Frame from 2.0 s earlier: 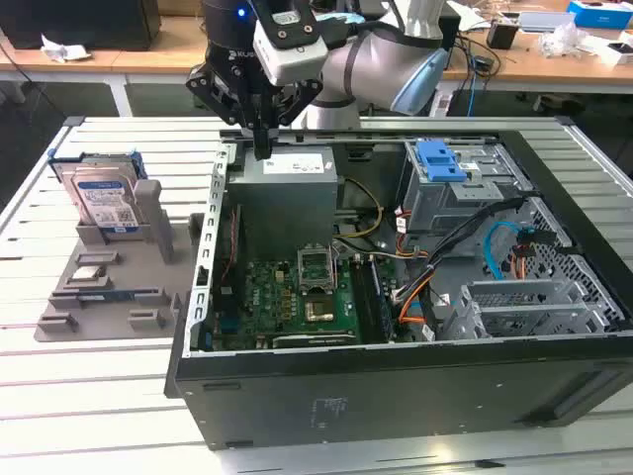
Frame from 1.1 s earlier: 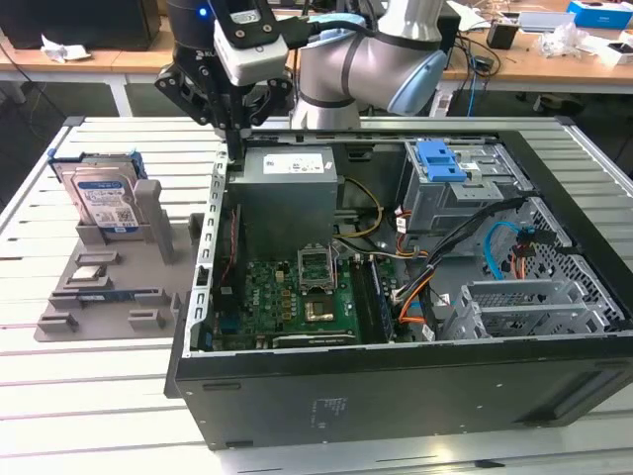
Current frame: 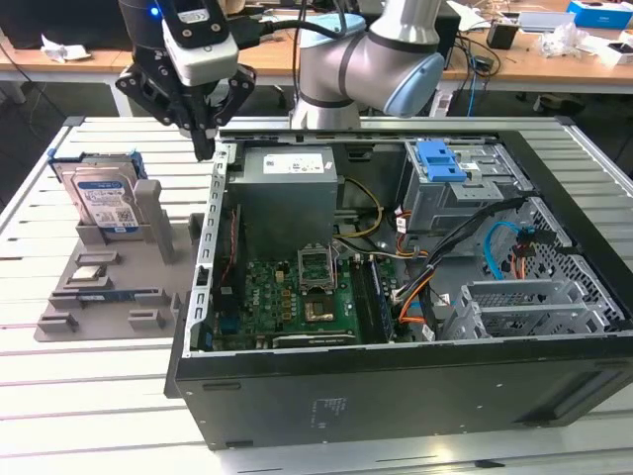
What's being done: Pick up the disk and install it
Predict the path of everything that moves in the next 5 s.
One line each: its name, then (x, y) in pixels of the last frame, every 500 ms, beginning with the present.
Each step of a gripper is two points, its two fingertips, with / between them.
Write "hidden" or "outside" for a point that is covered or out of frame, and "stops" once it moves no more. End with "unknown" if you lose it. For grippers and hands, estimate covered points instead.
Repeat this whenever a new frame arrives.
black robot gripper: (201, 159)/(209, 158) (189, 160)/(197, 158) (179, 160)/(187, 158) (171, 160)/(179, 158) (163, 160)/(171, 158) (155, 160)/(163, 158) (146, 160)/(154, 158) (137, 160)/(144, 158) (127, 160)/(135, 158) (117, 160)/(125, 158) (109, 160)/(117, 158)

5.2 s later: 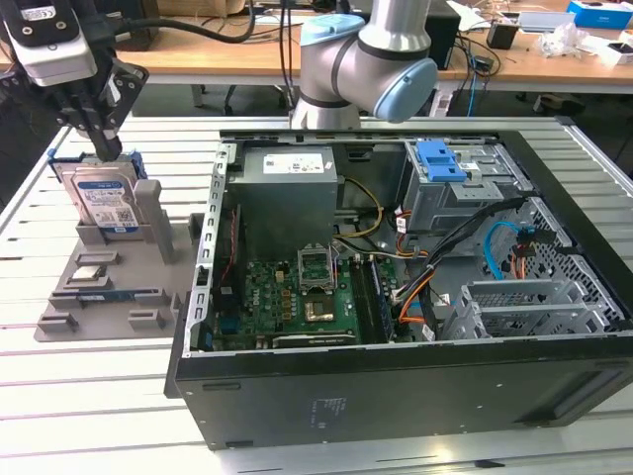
black robot gripper: (106, 160)/(114, 158) (97, 161)/(104, 159) (88, 161)/(96, 159) (79, 161)/(87, 159) (71, 161)/(79, 159) (63, 161)/(71, 159) (55, 161)/(63, 159) (48, 161)/(56, 159) (41, 162)/(49, 160) (33, 162)/(41, 160) (30, 159)/(38, 157)

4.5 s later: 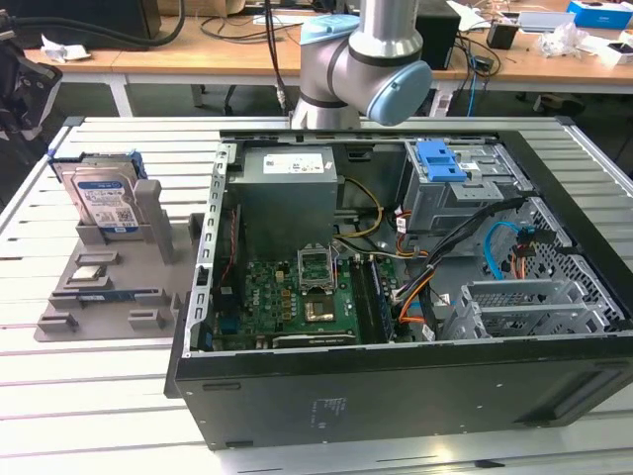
black robot gripper: (33, 162)/(41, 160) (30, 159)/(38, 157) (27, 156)/(35, 154) (24, 154)/(32, 152) stops

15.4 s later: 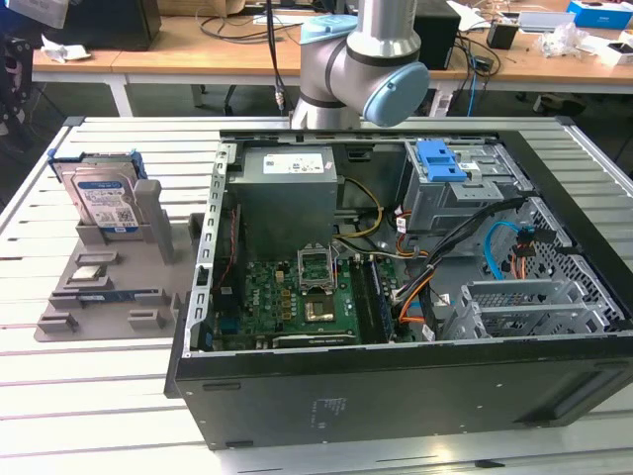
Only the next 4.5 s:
black robot gripper: (24, 151)/(29, 147) (24, 151)/(28, 147) (24, 151)/(28, 147) (24, 151)/(28, 147) (24, 151)/(28, 147) (24, 151)/(28, 147) (24, 151)/(28, 147) (20, 157)/(30, 143) (17, 163)/(32, 138) (14, 168)/(34, 134)

